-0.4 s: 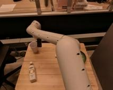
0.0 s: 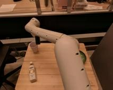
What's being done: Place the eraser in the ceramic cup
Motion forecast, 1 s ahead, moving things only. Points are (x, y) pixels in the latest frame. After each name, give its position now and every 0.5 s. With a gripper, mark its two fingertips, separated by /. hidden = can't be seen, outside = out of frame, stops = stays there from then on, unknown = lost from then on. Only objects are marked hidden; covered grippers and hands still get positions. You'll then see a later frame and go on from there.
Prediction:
black eraser: (38, 40) (33, 39) (32, 41)
robot's right gripper: (38, 36)/(37, 36) (34, 35)/(32, 36) (36, 36)/(27, 39)

